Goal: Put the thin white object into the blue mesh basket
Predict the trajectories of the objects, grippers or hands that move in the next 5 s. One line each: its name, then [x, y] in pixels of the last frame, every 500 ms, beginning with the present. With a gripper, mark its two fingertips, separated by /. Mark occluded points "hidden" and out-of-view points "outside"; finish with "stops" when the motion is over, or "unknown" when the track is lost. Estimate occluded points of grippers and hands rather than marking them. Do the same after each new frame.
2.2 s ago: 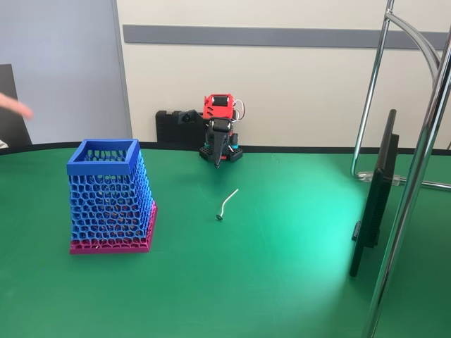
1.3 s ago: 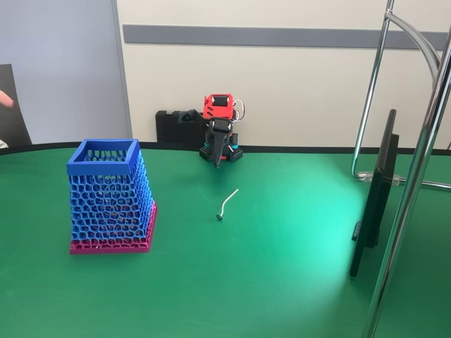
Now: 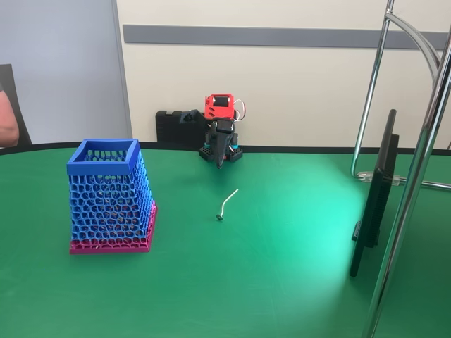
gripper: [219, 170]/[219, 170] [218, 171]/[218, 171] [220, 175]/[220, 175] [213, 187]/[217, 187] [217, 197]/[224, 198] [218, 205]/[224, 207] [216, 210]/[223, 212] [216, 212]/[222, 213] [215, 216]/[220, 217] [215, 217]/[216, 217] [211, 216]/[211, 216]

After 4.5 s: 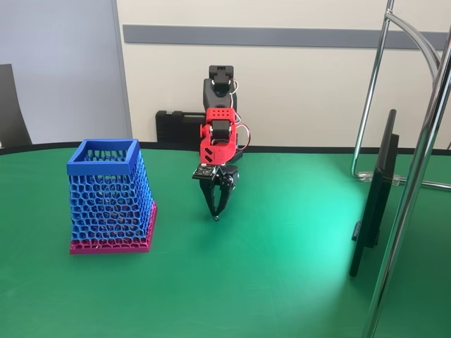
thin white cable with dark round end: [223, 204] [222, 205] [222, 206] [222, 207] [222, 207] [222, 207] [222, 207] [220, 206] [215, 196] [196, 175] [152, 138]
gripper: [215, 217]/[215, 217] [211, 216]/[211, 216] [214, 213]/[222, 215] [219, 213]/[229, 215] [211, 214]/[221, 216] [212, 218]/[221, 220] [210, 220]/[218, 222] [210, 220]/[211, 220] [209, 215]/[210, 215] [185, 159]/[186, 159] [135, 93]/[137, 93]

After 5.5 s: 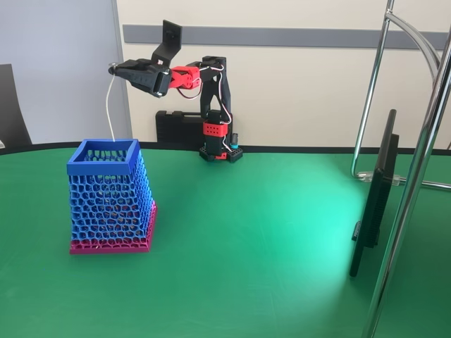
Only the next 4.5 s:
thin white cable with dark round end: [109, 102] [114, 121] [123, 129] [128, 132] [119, 144] hidden hidden hidden hidden hidden
gripper: [107, 69]/[108, 70] [109, 94]/[110, 94] [138, 109]/[144, 111] [128, 104]/[131, 105] [116, 123]/[122, 127] [136, 125]/[142, 128] [187, 127]/[187, 127] [203, 150]/[203, 150] [219, 171]/[219, 171] [219, 171]/[219, 171]

